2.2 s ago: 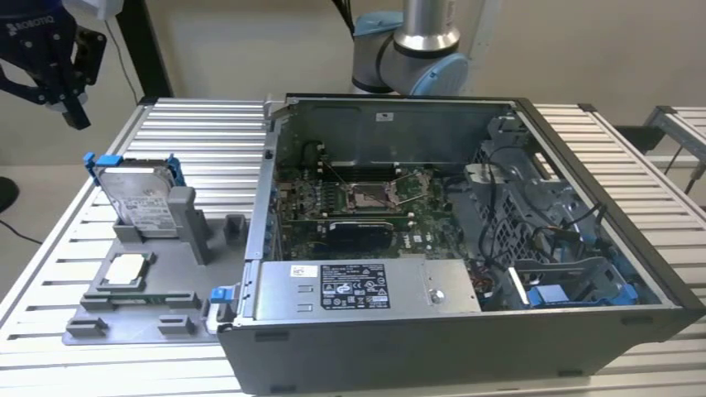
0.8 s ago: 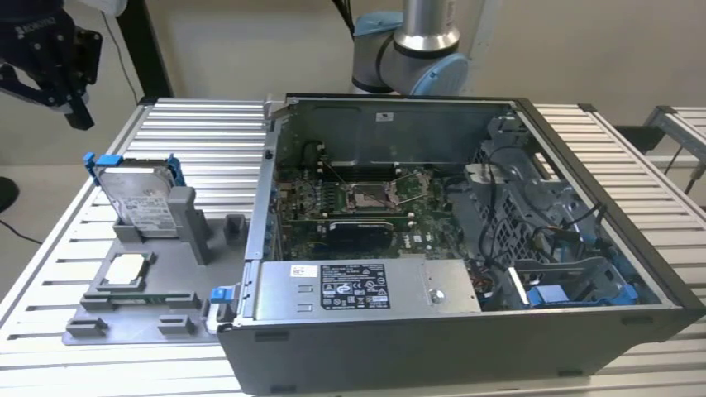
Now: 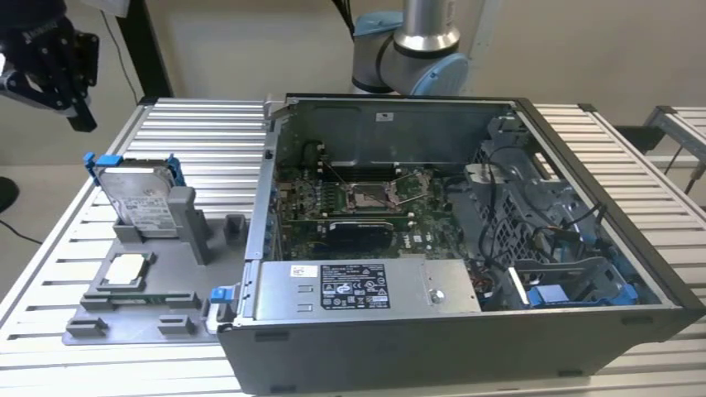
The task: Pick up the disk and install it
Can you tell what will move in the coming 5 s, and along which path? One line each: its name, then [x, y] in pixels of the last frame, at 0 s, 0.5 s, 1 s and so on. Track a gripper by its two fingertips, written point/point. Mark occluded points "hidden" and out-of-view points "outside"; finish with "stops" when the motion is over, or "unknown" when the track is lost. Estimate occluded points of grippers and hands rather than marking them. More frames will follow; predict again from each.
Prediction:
gripper: [86, 128]/[86, 128] [87, 129]/[87, 129] [88, 130]/[88, 130] [89, 130]/[89, 130] [89, 130]/[89, 130] [89, 130]/[89, 130] [89, 130]/[89, 130] [89, 130]/[89, 130] [89, 130]/[89, 130] [89, 130]/[89, 130] [101, 102]/[66, 143]

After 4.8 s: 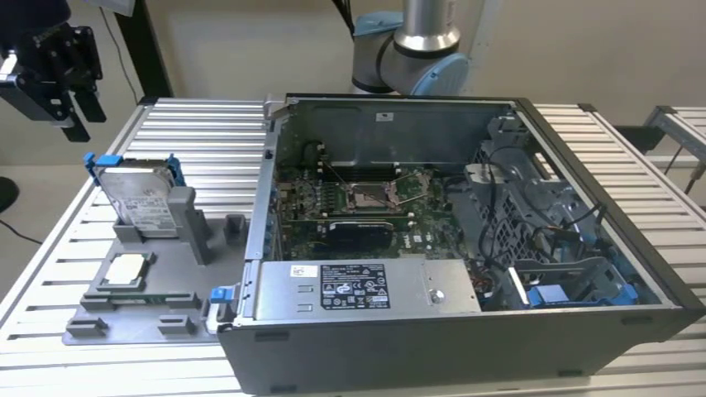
gripper: [89, 130]/[89, 130] [101, 102]/[66, 143] [101, 102]/[66, 143] [101, 104]/[66, 145] [101, 105]/[66, 146] [101, 105]/[66, 146] [102, 106]/[67, 148] [102, 108]/[68, 149] [103, 110]/[69, 151] [104, 112]/[70, 153] [106, 116]/[73, 158]

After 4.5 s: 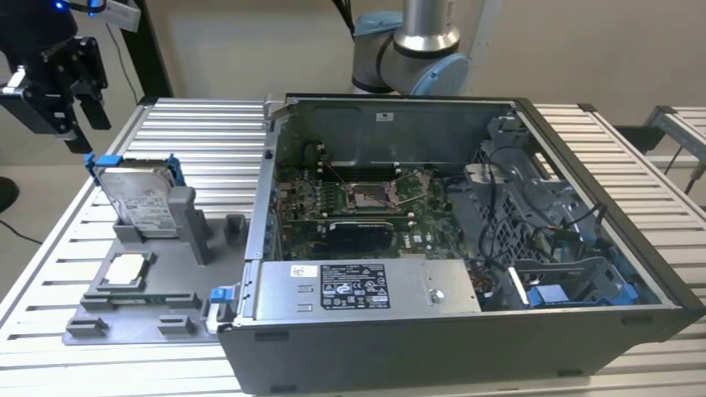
gripper: [104, 112]/[70, 153] [106, 116]/[73, 158] [108, 119]/[76, 161] [109, 121]/[77, 162] [109, 121]/[78, 163] [110, 124]/[79, 166] [112, 127]/[81, 169] [112, 128]/[82, 170] [113, 129]/[82, 171] stops

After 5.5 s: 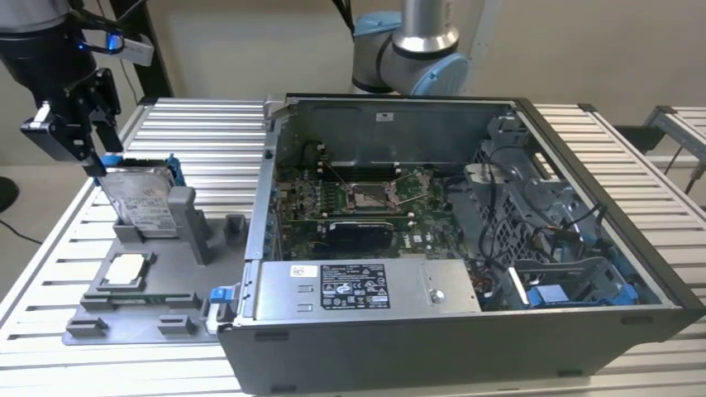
gripper: [117, 136]/[87, 178] [119, 138]/[91, 180] [122, 143]/[94, 185] [123, 147]/[97, 188] [124, 150]/[99, 192] [125, 150]/[101, 193] stops

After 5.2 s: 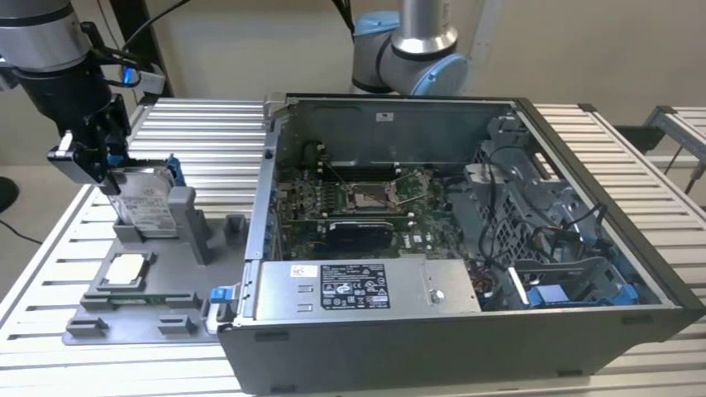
gripper: [127, 155]/[104, 197] [120, 182]/[120, 182] stops

